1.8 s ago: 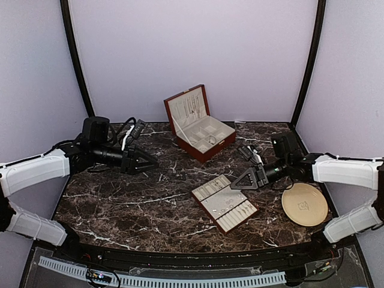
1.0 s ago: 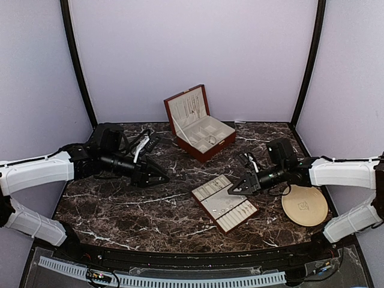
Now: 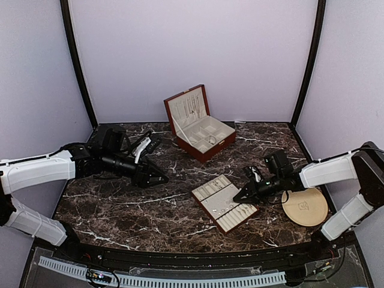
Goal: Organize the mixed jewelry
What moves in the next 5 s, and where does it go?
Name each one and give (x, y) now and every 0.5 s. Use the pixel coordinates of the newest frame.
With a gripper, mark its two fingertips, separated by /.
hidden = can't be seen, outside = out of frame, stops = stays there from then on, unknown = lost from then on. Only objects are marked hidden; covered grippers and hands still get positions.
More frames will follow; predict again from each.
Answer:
robot's left gripper: (165, 174)/(168, 180) (164, 175)/(168, 181) (164, 175)/(168, 181) (164, 175)/(168, 181) (164, 175)/(168, 181) (164, 175)/(168, 181) (164, 174)/(167, 180) (164, 174)/(167, 180) (164, 174)/(167, 180) (159, 168)/(164, 174) (152, 180)/(159, 185)
robot's right gripper: (235, 199)/(236, 200) (236, 201)/(237, 202) (236, 201)/(237, 202) (237, 201)/(238, 201) (237, 200)/(239, 201) (239, 198)/(242, 200) (243, 195)/(244, 196) (240, 201)/(241, 201) (239, 200)/(239, 200) (239, 186)/(242, 187) (246, 174)/(255, 174)

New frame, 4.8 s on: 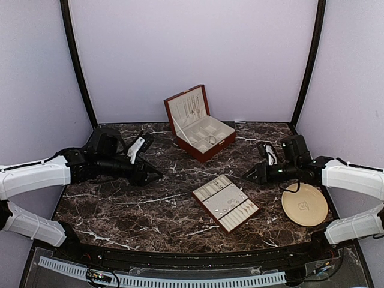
small stud earring: (160, 206) hidden hidden (160, 206) (160, 206) (160, 206) (160, 206) (164, 202) (180, 189) (198, 181) (202, 186)
robot's left gripper: (156, 170)/(162, 175) (155, 192)/(162, 196) (155, 204)/(161, 207) (152, 202)/(157, 203) (157, 203)/(160, 203) (155, 203)/(158, 204) (158, 206)/(159, 206) (160, 203)/(160, 203) (178, 193)/(179, 193) (200, 180)/(200, 180) (203, 189)/(203, 189)
robot's right gripper: (244, 177)/(249, 178) (250, 173)/(258, 173) (249, 177)/(256, 176) (250, 177)/(257, 177) (250, 176)/(257, 176) (251, 176)/(257, 176) (251, 177)/(257, 177) (251, 177)/(257, 177) (245, 175)/(249, 175) (225, 184)/(224, 179) (208, 188)/(207, 182)

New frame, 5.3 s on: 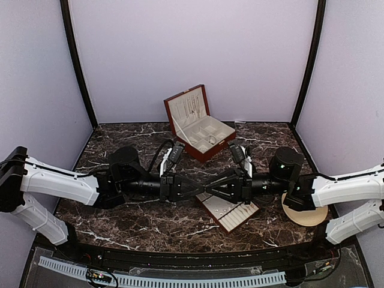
small stud earring: (205, 188) (173, 194) (142, 200) (137, 201) (137, 201) (137, 201) (137, 201) (137, 201) hidden hidden hidden
robot's left gripper: (204, 189)/(204, 190) (204, 188)/(204, 188) (203, 187)/(203, 188) (201, 186)/(202, 187) (186, 180)/(189, 182) (147, 153)/(154, 153) (136, 163)/(143, 163) (141, 194)/(149, 195) (133, 199)/(142, 199) (139, 202)/(144, 202) (137, 203)/(141, 202)
robot's right gripper: (206, 190)/(205, 185) (205, 189)/(204, 186) (205, 187)/(205, 186) (206, 182)/(206, 182) (226, 181)/(227, 181) (237, 194)/(238, 194) (238, 194)/(239, 194) (226, 184)/(228, 183) (226, 185)/(228, 184) stops

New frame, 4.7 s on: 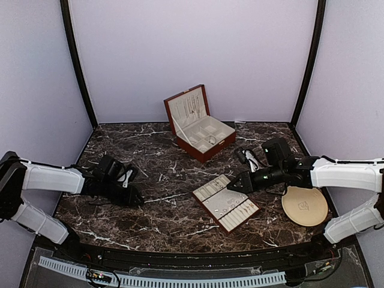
small stud earring: hidden hidden (137, 201) (137, 201) (137, 201) (137, 199) (157, 171) (176, 163) (179, 162) stops
robot's left gripper: (139, 202)/(143, 202) (136, 201)/(140, 201) (130, 201)/(137, 201) (135, 198)/(138, 199) (135, 199)/(137, 199) (136, 199)/(136, 199) (155, 172)/(155, 172) (174, 162)/(174, 162) (177, 159)/(178, 158) stops
robot's right gripper: (227, 187)/(230, 186) (227, 186)/(230, 185) (228, 186)/(231, 185) (228, 186)/(231, 185) (228, 186)/(231, 185) (228, 185)/(231, 184) (214, 174)/(220, 171) (194, 167)/(201, 162) (181, 167)/(187, 162) (177, 166)/(182, 162) (177, 165)/(181, 162)

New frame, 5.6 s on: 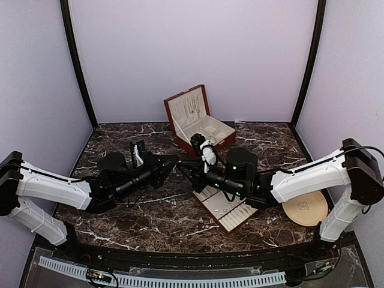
small stud earring: (179, 161) (183, 161) (200, 175) (223, 197) (228, 203) (235, 201) (240, 200) stops
robot's left gripper: (178, 158)/(178, 158) (178, 160)/(178, 158) (169, 159)/(172, 152) (151, 154)/(159, 152) (148, 161)/(155, 163) (144, 159)/(150, 162) stops
robot's right gripper: (178, 164)/(180, 162) (180, 164)/(182, 162) (198, 173)/(200, 172) (229, 198)/(230, 198) (229, 202)/(230, 201) (235, 201)/(237, 201) (242, 200)/(244, 200) stops

